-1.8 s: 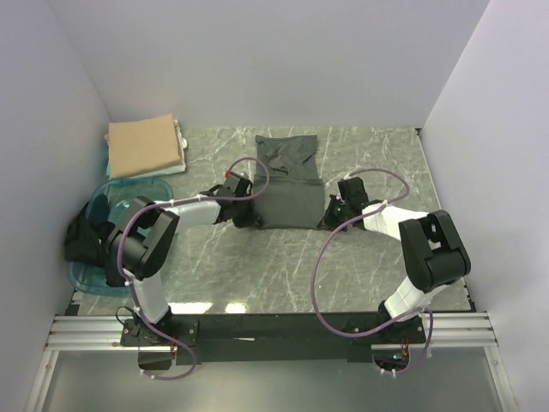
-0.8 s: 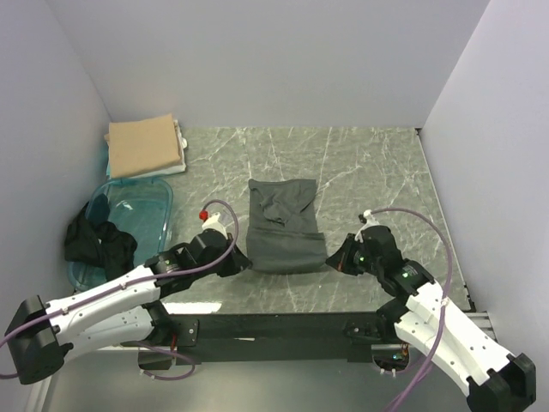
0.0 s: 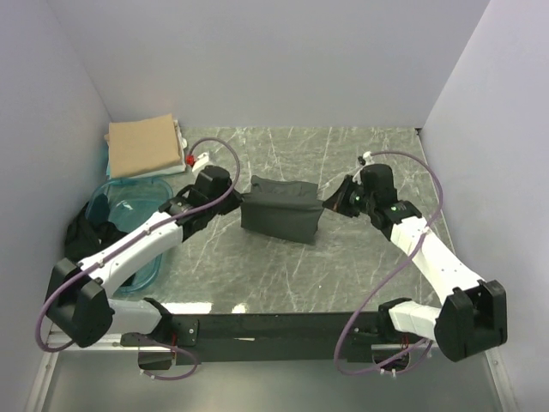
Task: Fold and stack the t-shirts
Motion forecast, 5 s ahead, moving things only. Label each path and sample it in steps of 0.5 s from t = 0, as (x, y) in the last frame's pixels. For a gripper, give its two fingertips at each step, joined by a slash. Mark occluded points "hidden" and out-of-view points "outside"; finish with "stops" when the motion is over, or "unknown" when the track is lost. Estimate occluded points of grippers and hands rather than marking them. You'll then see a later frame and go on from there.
dark grey t-shirt: (281, 210) (278, 204) (280, 200) (280, 198) (278, 200) (277, 207) (279, 212) (280, 213) (281, 213) (273, 208) (241, 191)
robot's left gripper: (241, 196)/(241, 196) (244, 175)/(244, 175) (251, 170)/(251, 170) (243, 166)/(265, 156) (251, 199)/(273, 190) (253, 219)/(275, 211) (241, 229)/(266, 221) (230, 219)/(254, 208) (251, 213)/(264, 208) (256, 207)/(256, 207) (219, 180)/(219, 180)
robot's right gripper: (324, 204)/(324, 204) (320, 190)/(320, 190) (321, 181)/(321, 181) (312, 166)/(328, 176) (280, 196)/(297, 203) (285, 217)/(302, 225) (300, 215)/(320, 221) (343, 191)/(370, 200) (354, 201)/(382, 212) (355, 204)/(383, 215) (353, 206)/(381, 216)

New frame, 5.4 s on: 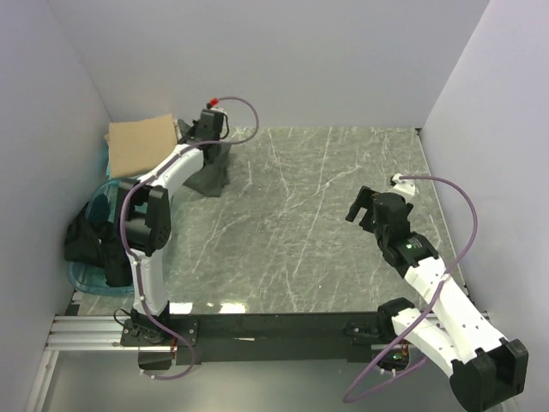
dark grey t-shirt: (206, 163) (172, 150) (161, 139) (155, 138) (152, 139) (148, 144) stops
robot's left gripper: (189, 147)/(189, 147) (162, 132)/(162, 132) (150, 115)/(150, 115) (144, 115)/(144, 115) (136, 121)/(136, 121) (108, 122)/(136, 124) (116, 111)/(146, 106) (181, 155)/(210, 145) (204, 211)/(232, 203) (201, 222)/(228, 211) (199, 220)/(227, 209)

